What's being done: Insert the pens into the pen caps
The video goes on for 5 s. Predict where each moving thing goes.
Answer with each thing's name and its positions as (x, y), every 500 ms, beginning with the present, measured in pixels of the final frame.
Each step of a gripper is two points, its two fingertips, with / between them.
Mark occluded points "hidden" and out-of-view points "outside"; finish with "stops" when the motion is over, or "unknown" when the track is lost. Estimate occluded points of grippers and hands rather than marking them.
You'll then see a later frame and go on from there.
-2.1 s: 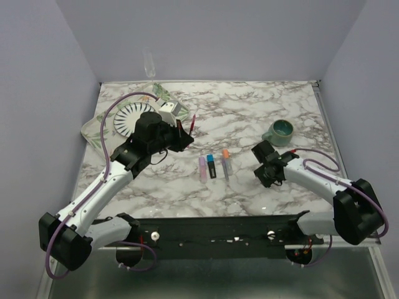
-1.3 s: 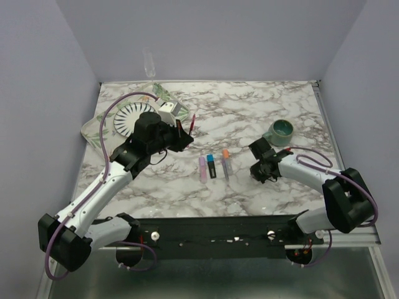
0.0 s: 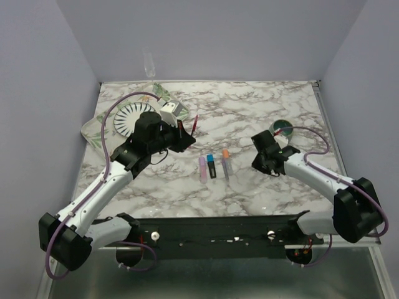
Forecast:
thin red pen: (193, 131) (193, 131) (193, 131) (201, 136) (215, 148) stops
clear pen cap: hidden hidden hidden hidden (239, 121) (229, 119) (223, 126) (226, 127) (225, 130) (223, 133) (220, 134)
robot's left gripper: (195, 139)/(195, 139) (196, 139)/(196, 139) (196, 139)/(196, 139) (201, 142)/(201, 142) (216, 158)/(216, 158) stops
robot's right gripper: (256, 166)/(257, 167) (258, 173)/(262, 176) (257, 172)/(258, 172) (255, 158)/(255, 158) (241, 111)/(241, 111) (227, 115)/(227, 115) (226, 119)/(226, 119) (229, 120)/(229, 120) (228, 123)/(228, 123) (224, 126)/(224, 126) (223, 128)/(223, 128)

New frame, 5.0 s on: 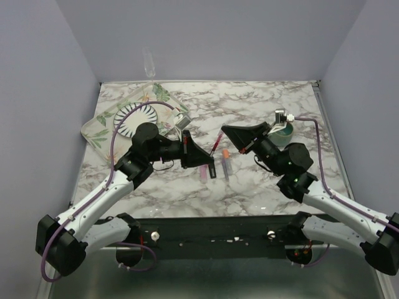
thin red pen: (213, 149) (212, 151) (214, 148) (218, 145) (212, 138) (206, 131) (196, 146) (186, 170) (189, 172) stops
clear pen cap: (220, 134) (219, 136) (222, 135) (224, 133) (217, 125) (210, 117) (197, 133) (185, 159) stops
robot's left gripper: (214, 158)/(214, 158) (213, 158)/(213, 158) (214, 155)/(214, 155) (217, 151)/(217, 151) (217, 154)/(217, 154) (210, 135)/(210, 135) (200, 139)/(200, 139) (188, 176)/(188, 176) (185, 177)/(192, 174) (181, 146)/(199, 141) (189, 128)/(204, 136)
robot's right gripper: (223, 127)/(223, 127) (221, 130)/(221, 130) (224, 130)/(224, 130) (226, 128)/(226, 128) (226, 133)/(226, 133) (225, 129)/(234, 125) (239, 136)/(253, 135) (240, 141)/(256, 141) (239, 143)/(255, 143) (236, 145)/(254, 149) (237, 147)/(254, 152)

